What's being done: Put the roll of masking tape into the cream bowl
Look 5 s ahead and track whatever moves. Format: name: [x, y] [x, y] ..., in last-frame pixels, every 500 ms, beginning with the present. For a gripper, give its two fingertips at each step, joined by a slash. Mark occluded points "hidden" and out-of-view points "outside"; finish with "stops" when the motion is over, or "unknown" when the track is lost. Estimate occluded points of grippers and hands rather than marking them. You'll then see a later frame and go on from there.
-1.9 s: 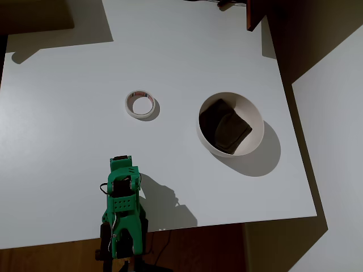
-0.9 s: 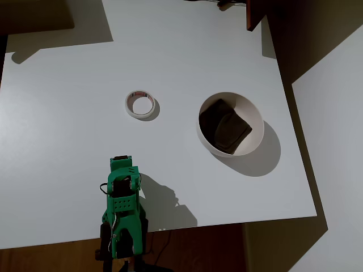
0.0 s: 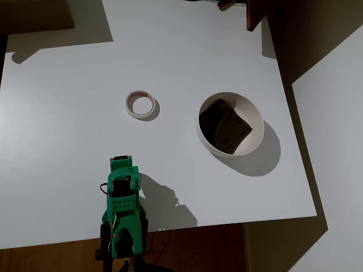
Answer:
gripper: [123, 161]/[123, 161] [123, 155]/[123, 155] [129, 134]/[129, 134] [145, 117]/[145, 117] [159, 107]/[159, 104] [149, 108]/[150, 99] [138, 110]/[139, 101] [140, 113]/[141, 103] [138, 114]/[140, 104] [137, 118]/[138, 110] [137, 117]/[137, 116]

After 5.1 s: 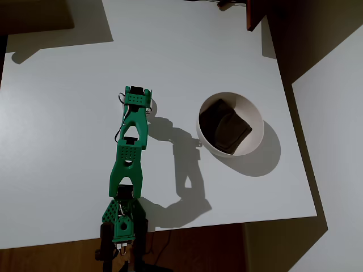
roll of masking tape: [138, 104] [135, 86] [141, 70] [190, 85] [218, 105] [242, 126] [239, 132] [232, 132] stops
gripper: [136, 116]/[136, 115] [134, 99]/[134, 97] [139, 88]/[139, 86] [177, 99]/[179, 97] [233, 125]/[234, 124] [237, 138]/[239, 137] [231, 135]/[235, 131] [234, 132]/[234, 132] [205, 105]/[205, 105] [144, 93]/[144, 93] [120, 119]/[120, 119]

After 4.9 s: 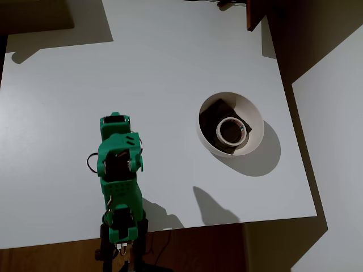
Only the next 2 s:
gripper: [118, 115]/[118, 115] [123, 129]/[123, 129] [120, 142]/[120, 142] [120, 151]/[120, 151] [121, 158]/[121, 158]

